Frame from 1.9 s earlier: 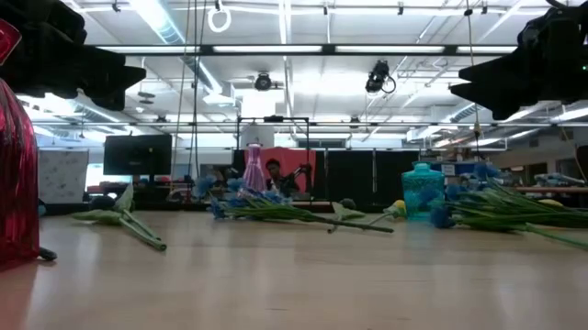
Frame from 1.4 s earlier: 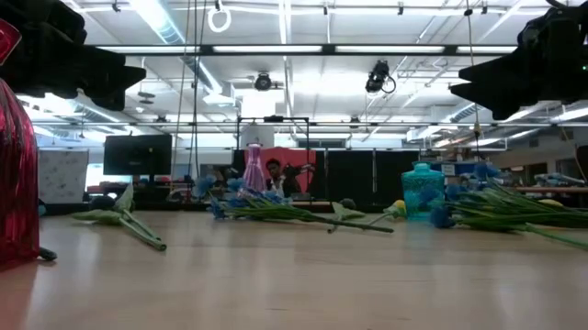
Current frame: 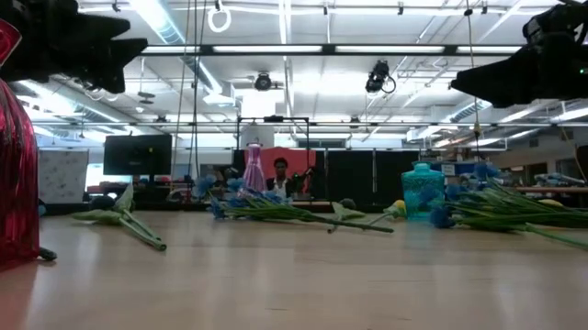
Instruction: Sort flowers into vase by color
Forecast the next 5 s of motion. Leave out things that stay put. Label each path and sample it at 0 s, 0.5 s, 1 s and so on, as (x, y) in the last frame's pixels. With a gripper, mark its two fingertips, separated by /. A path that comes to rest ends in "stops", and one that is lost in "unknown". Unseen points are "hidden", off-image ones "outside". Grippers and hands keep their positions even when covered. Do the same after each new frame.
dark purple tulip: (125, 215) (125, 215) (125, 215) (125, 215) (125, 215) (125, 215) (125, 215) (124, 217) (123, 219) (136, 206) (163, 204)
dark purple tulip: (117, 221) (117, 221) (117, 221) (117, 221) (117, 221) (117, 221) (117, 221) (116, 221) (109, 222) (124, 212) (130, 210)
robot's left gripper: (146, 41)/(129, 24) (159, 50)/(147, 30) (182, 52)/(175, 31) (203, 109)/(210, 85) (142, 157)/(167, 144) (121, 197)/(153, 193) (106, 202)/(134, 202) (110, 206)/(127, 207) (110, 220)/(127, 220) (131, 208)/(133, 210) (148, 205)/(151, 209)
robot's right gripper: (457, 76)/(451, 84) (454, 60)/(456, 83) (452, 44)/(443, 73) (415, 74)/(411, 93) (408, 110)/(403, 120) (403, 111)/(394, 119) (410, 114)/(397, 122) (410, 108)/(396, 116) (410, 106)/(396, 115) (384, 74)/(381, 81) (379, 80)/(380, 90)

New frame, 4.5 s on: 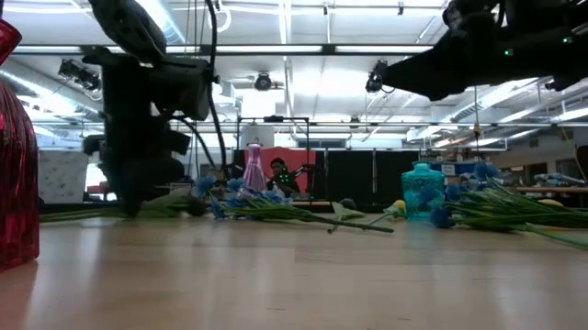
dark purple tulip: (136, 206) (163, 204) (174, 192) (182, 172) (234, 107) (273, 78) (273, 67) (273, 65) (280, 67) (275, 66) (270, 65)
pink-purple glass vase: (254, 179) (254, 179) (263, 179) (271, 179) stops
blue flower bunch: hidden (24, 219) (26, 204) (29, 191) (51, 214) stops
robot's left gripper: (131, 208)/(133, 210) (148, 205)/(151, 209) (161, 198)/(162, 199) (178, 166)/(178, 166) (239, 103)/(239, 103) (277, 76)/(277, 76) (282, 61)/(282, 61) (268, 64)/(268, 64) (284, 65)/(284, 65) (273, 56)/(273, 56) (266, 51)/(267, 51)
robot's right gripper: (384, 74)/(381, 81) (379, 80)/(380, 90) (379, 90)/(382, 98) (377, 81)/(382, 92) (377, 77)/(382, 89) (377, 77)/(383, 89) (379, 76)/(388, 87) (376, 67)/(386, 82) (332, 62)/(340, 75) stops

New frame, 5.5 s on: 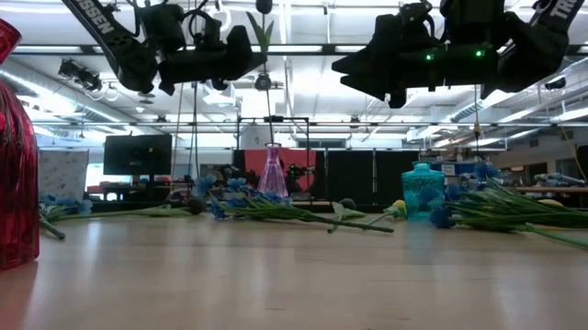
dark purple tulip: (266, 64) (272, 86) (277, 108) (284, 118) (289, 119) (292, 117) (284, 119) stops
robot's left gripper: (266, 59)/(266, 59) (274, 84)/(274, 84) (278, 108)/(279, 107) (286, 123)/(286, 123) (291, 122)/(292, 122) (293, 118)/(293, 117) (293, 118)/(294, 116) (290, 125)/(291, 118) (261, 118)/(262, 111) (227, 156)/(234, 154) (199, 163)/(208, 162)
robot's right gripper: (333, 66)/(341, 79) (333, 66)/(341, 79) (332, 61)/(339, 75) (332, 60)/(339, 74) (330, 87)/(338, 99) (293, 145)/(308, 150) (273, 156)/(287, 161) (275, 160)/(288, 164) (275, 160)/(289, 164) (280, 170)/(294, 173) (293, 140)/(306, 146)

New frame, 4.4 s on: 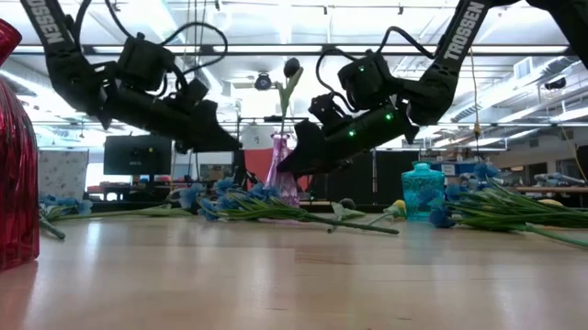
dark purple tulip: (130, 210) (130, 210) (130, 210) (130, 210) (130, 210) (131, 211) (142, 205) (183, 161) (216, 95) (235, 43) (250, 32)
blue flower bunch: (51, 214) (51, 214) (51, 214) (51, 214) (51, 214) (51, 214) (64, 211) (100, 207) (113, 209) stops
robot's left gripper: (235, 151)/(241, 148) (204, 161)/(212, 159) (182, 174)/(192, 174) (155, 185)/(165, 187) (170, 202)/(179, 205) (175, 213)/(178, 214) (196, 204)/(197, 204) (228, 138)/(228, 138) (245, 47)/(245, 47) outside outside
robot's right gripper: (279, 168)/(293, 172) (292, 146)/(306, 152) (300, 144)/(312, 149) (305, 143)/(314, 146) (298, 133)/(306, 138) (295, 128)/(304, 133) (306, 126)/(315, 129) (314, 116)/(324, 122) (315, 117)/(326, 123) (301, 129)/(314, 133) (279, 155)/(296, 157)

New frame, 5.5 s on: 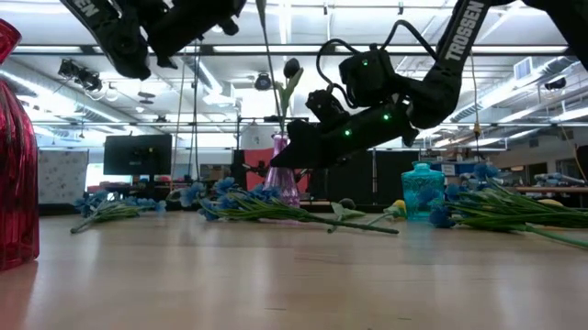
dark purple tulip: (285, 121) (285, 121) (283, 120) (271, 116) (275, 112) (274, 118) stops
dark purple tulip: (265, 30) (275, 51) (285, 91) (283, 104) (284, 102) (284, 105) (283, 105) (280, 106) (278, 108) (276, 115) (276, 115)
pink-purple glass vase: (281, 180) (281, 180) (279, 180) (267, 180) (275, 180) stops
robot's left gripper: outside (279, 8)/(279, 7) (297, 62)/(297, 62) (301, 79)/(301, 79) (297, 65)/(297, 65) (297, 68)/(297, 67) (297, 67)/(297, 67) (294, 69)/(294, 69) (281, 73)/(281, 73) (284, 91)/(284, 90) (283, 84)/(283, 84)
robot's right gripper: (272, 162)/(290, 164) (272, 162)/(289, 164) (273, 166)/(290, 167) (273, 167)/(289, 168) (273, 167)/(289, 169) (263, 153)/(280, 156) (270, 162)/(280, 164) stops

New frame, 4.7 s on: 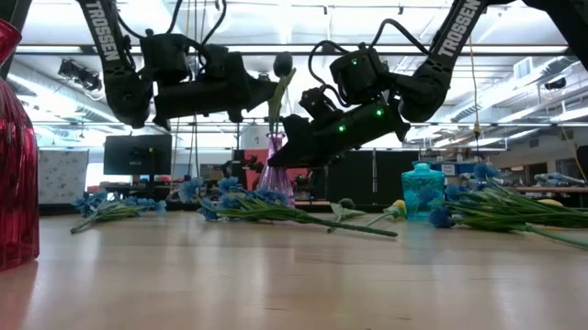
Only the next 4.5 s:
dark purple tulip: (276, 120) (277, 112) (279, 111) stops
blue flower bunch: (268, 210) (268, 210) (268, 210) (268, 210) (268, 210) (268, 210) (268, 210) (268, 210) (271, 210) (283, 210)
dark tulip with pale leaves: (345, 214) (345, 214) (345, 214) (345, 214) (345, 214) (345, 214) (345, 214) (344, 214) (344, 211) (344, 197)
yellow tulip: (390, 213) (390, 213) (390, 213) (390, 213) (390, 213) (390, 213) (390, 213) (390, 213) (393, 213) (406, 214)
robot's left gripper: (284, 90)/(284, 90) (282, 79)/(282, 79) (281, 81)/(282, 79) (263, 77)/(265, 72) (247, 110)/(250, 106) (248, 114)/(251, 110) (249, 113)/(251, 107) stops
robot's right gripper: (270, 165)/(280, 167) (270, 165)/(280, 168) (270, 166)/(280, 168) (270, 165)/(280, 168) (270, 170)/(283, 172) (299, 153)/(317, 159) (313, 191)/(335, 194) (329, 216)/(351, 216) (342, 225)/(345, 225) (351, 184)/(351, 184)

